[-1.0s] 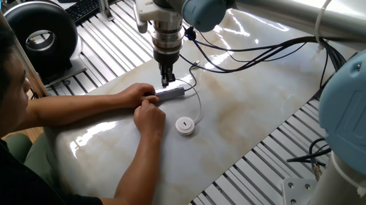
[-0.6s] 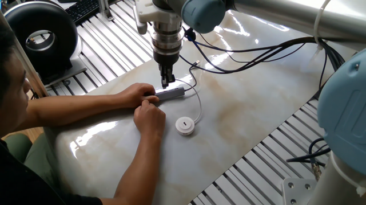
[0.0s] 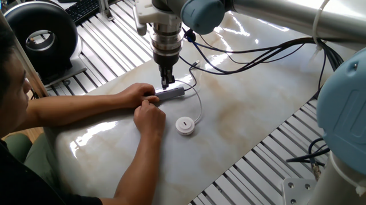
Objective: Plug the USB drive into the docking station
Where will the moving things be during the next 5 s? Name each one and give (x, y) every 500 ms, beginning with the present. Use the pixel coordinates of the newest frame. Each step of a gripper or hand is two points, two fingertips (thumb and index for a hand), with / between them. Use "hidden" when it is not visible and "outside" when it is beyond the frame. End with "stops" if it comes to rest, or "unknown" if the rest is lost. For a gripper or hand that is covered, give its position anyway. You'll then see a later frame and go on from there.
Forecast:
hand on the left: (158, 100)/(155, 93) (158, 100)/(155, 93) (158, 100)/(155, 94) (158, 100)/(155, 94) (158, 100)/(155, 95) (158, 101)/(155, 95) (158, 101)/(155, 95) (158, 101)/(155, 96) (158, 101)/(155, 96) (158, 101)/(155, 96) (151, 102)/(150, 97)
gripper: (165, 86)/(165, 86) (165, 87)/(165, 87) (166, 88)/(166, 88) (165, 89)/(165, 89) (164, 90)/(164, 89) (165, 90)/(165, 90) (164, 90)/(164, 90) (162, 90)/(162, 90) (165, 91)/(164, 86) (181, 87)/(179, 75) (203, 67)/(203, 66)

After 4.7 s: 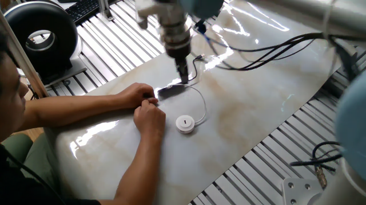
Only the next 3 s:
hand on the left: (157, 101)/(154, 96) (146, 102)/(148, 97) outside outside outside outside outside
hand on the right: (141, 106)/(146, 101) (140, 107)/(145, 102) (133, 110)/(140, 104) (55, 138)/(65, 131) outside outside outside
gripper: (185, 83)/(183, 74) (207, 66)/(207, 66) (218, 68)/(218, 67) (217, 72)/(217, 72) (213, 73)/(214, 73) (211, 73)/(211, 73) (206, 76)/(207, 75)

